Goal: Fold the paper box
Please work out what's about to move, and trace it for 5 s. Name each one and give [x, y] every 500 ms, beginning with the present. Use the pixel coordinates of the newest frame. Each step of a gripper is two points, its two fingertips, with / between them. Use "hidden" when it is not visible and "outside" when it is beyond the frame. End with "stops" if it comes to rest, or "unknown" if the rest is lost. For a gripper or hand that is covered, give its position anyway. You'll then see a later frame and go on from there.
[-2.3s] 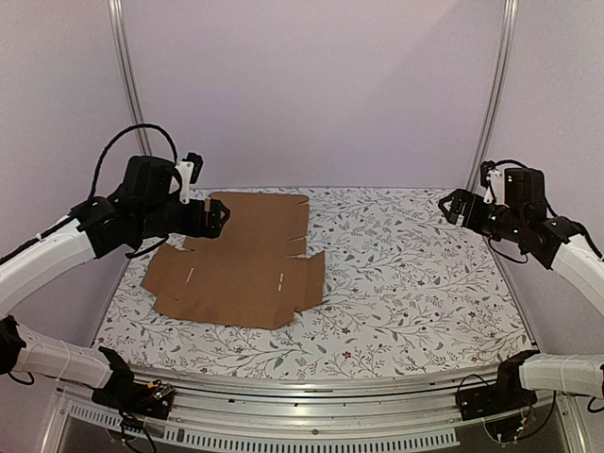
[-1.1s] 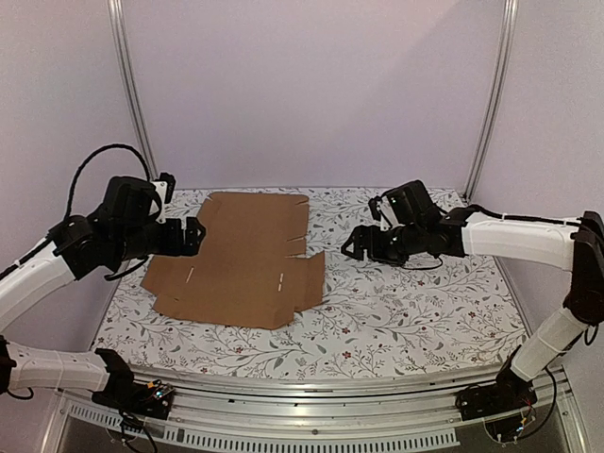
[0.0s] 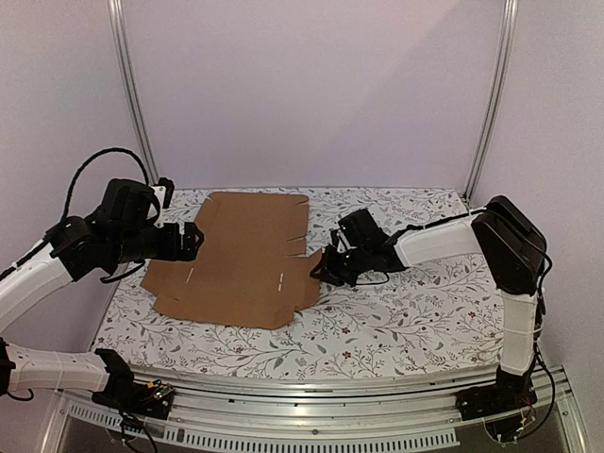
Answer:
brown cardboard box: [242, 261] [253, 274] [263, 286] [282, 292] [302, 294] [304, 290] stops
robot's left gripper: [166, 236]/[203, 238] [166, 229]/[203, 230] [174, 224]/[211, 227] [182, 228]/[217, 232] [185, 245]/[219, 248] [186, 250]/[221, 252] [187, 252]/[222, 255] [196, 256]/[232, 259] [199, 277]/[230, 277] [207, 289]/[231, 289] [215, 297]/[229, 297]
robot's right gripper: [311, 275]/[315, 277] [316, 278]/[317, 278] [341, 259]/[341, 259] [359, 251]/[359, 250] [354, 234]/[354, 233] [346, 225]/[345, 216] [351, 218]/[355, 197] [390, 229]/[411, 215] [396, 284]/[421, 286] [392, 306]/[413, 318] [384, 301]/[402, 317]

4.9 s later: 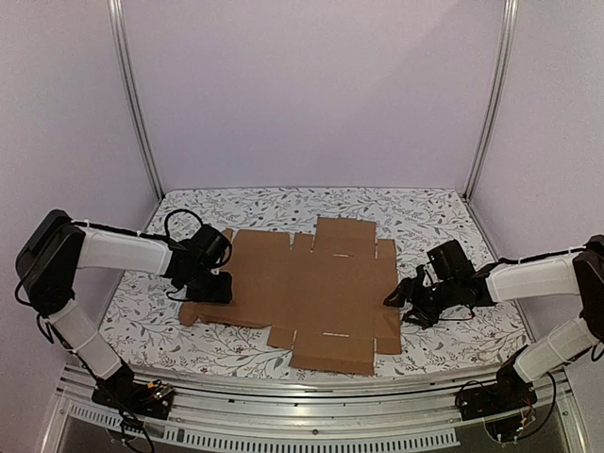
brown cardboard box: [304, 290] [305, 287] [305, 284] [306, 283] [308, 279] [308, 271] [307, 261] [311, 279] [311, 292] [310, 303] [309, 305]
robot's left gripper: [213, 296]/[230, 296] [218, 295]/[228, 295] [221, 293]/[229, 293] [222, 292]/[229, 293] [222, 292]/[229, 292] [215, 274]/[233, 276] [200, 237]/[227, 238] [193, 250]/[220, 252] [188, 252]/[215, 253] [195, 246]/[221, 244] [212, 220]/[229, 217]
robot's right gripper: [385, 302]/[403, 317] [384, 300]/[400, 316] [386, 279]/[397, 294] [383, 284]/[391, 296] [386, 294]/[387, 294] [385, 266]/[386, 266] [380, 231]/[380, 231] [375, 224]/[375, 224] [361, 217]/[361, 217] [345, 223]/[345, 222] [342, 222]/[342, 221]

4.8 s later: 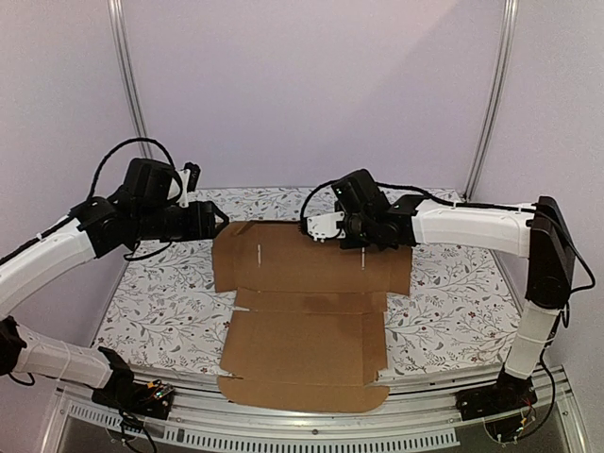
brown cardboard box: [309, 305] [310, 304] [309, 302] [302, 298] [293, 296] [291, 297] [299, 312] [300, 309] [299, 312] stops
robot's left gripper: [206, 224]/[228, 221] [224, 221]/[233, 219] [237, 222]/[237, 222] [251, 228]/[251, 228] [263, 225]/[263, 225] [259, 227]/[259, 227] [232, 259]/[234, 258] [216, 275]/[219, 275] [218, 280]/[221, 279] [221, 288]/[221, 288] [230, 292]/[230, 292]
robot's right gripper: [341, 221]/[341, 220] [345, 225]/[345, 224] [348, 227]/[348, 226] [344, 226]/[344, 225] [342, 228]/[342, 227] [342, 231]/[342, 231] [342, 237]/[342, 236] [350, 234]/[350, 233] [350, 240]/[351, 240] stops

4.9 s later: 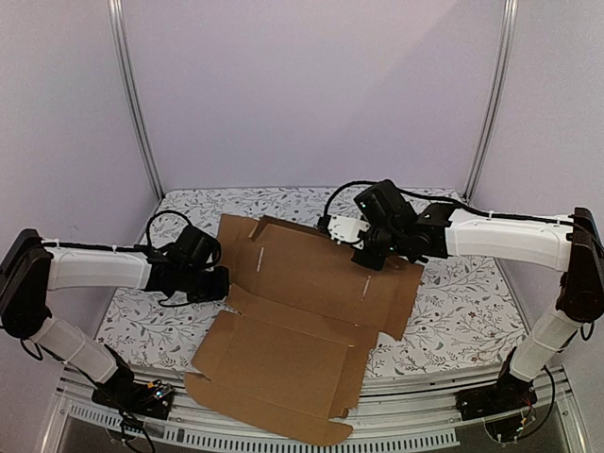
brown cardboard box: [301, 315] [301, 315] [302, 315] [303, 313] [309, 313] [311, 317] [313, 317] [316, 307] [312, 303] stops
robot's left gripper: [229, 291]/[229, 291] [245, 293]/[245, 293] [259, 297]/[259, 297] [259, 295]/[259, 295] [246, 277]/[246, 277] [207, 248]/[207, 248] [208, 248]/[208, 248] [231, 250]/[231, 250] [229, 259]/[229, 259] [234, 263]/[234, 263] [237, 269]/[241, 269]
robot's right gripper: [353, 244]/[353, 243] [353, 243]/[353, 243] [353, 243]/[353, 243] [355, 243]/[355, 242] [357, 238]/[357, 237] [352, 240]/[352, 240] [345, 236]/[345, 235] [345, 233]/[345, 232] [341, 234]/[341, 233] stops

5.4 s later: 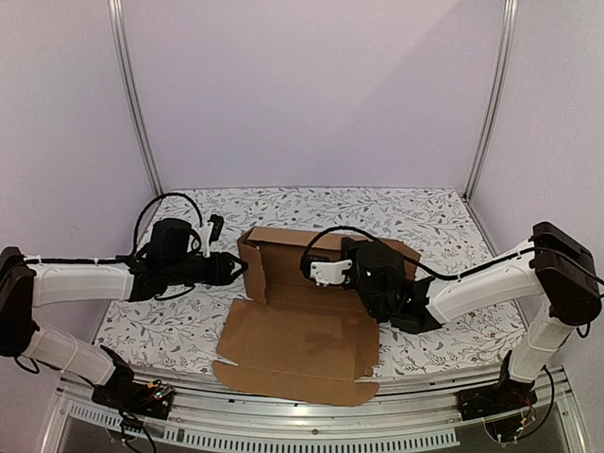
brown cardboard box: [311, 305] [311, 306] [310, 306] [308, 305] [307, 305] [309, 308] [316, 311] [321, 311] [325, 310] stops
robot's left gripper: [235, 266]/[247, 266] [244, 263]/[257, 266] [251, 266]/[261, 268] [252, 264]/[257, 265] [255, 261]/[258, 262] [258, 262]/[259, 262] [264, 258]/[264, 258] [278, 256]/[279, 257] [285, 255]/[285, 255] [288, 253]/[290, 254] [287, 255]/[295, 259]
robot's right gripper: [343, 240]/[343, 240] [342, 243]/[342, 243] [339, 244]/[340, 243] [339, 246]/[339, 245] [339, 250]/[339, 249] [329, 265]/[332, 250] [308, 280]/[316, 245] [309, 224]/[325, 204] [312, 222]/[313, 222] [294, 218]/[294, 217] [291, 224]/[292, 224]

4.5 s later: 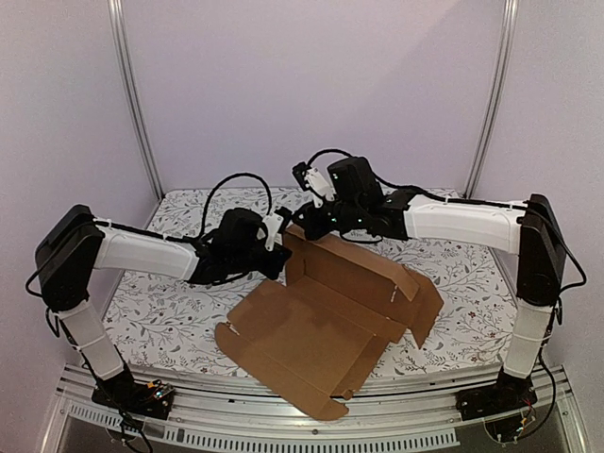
robot's left gripper: [288, 253]/[290, 254] [287, 255]/[295, 260] [289, 252]/[297, 257] [295, 253]/[295, 253] [290, 255]/[296, 258] [285, 253]/[298, 260] [292, 249]/[304, 255] [300, 246]/[301, 246] [296, 245]/[305, 250] [293, 245]/[306, 252] [294, 252]/[306, 258]

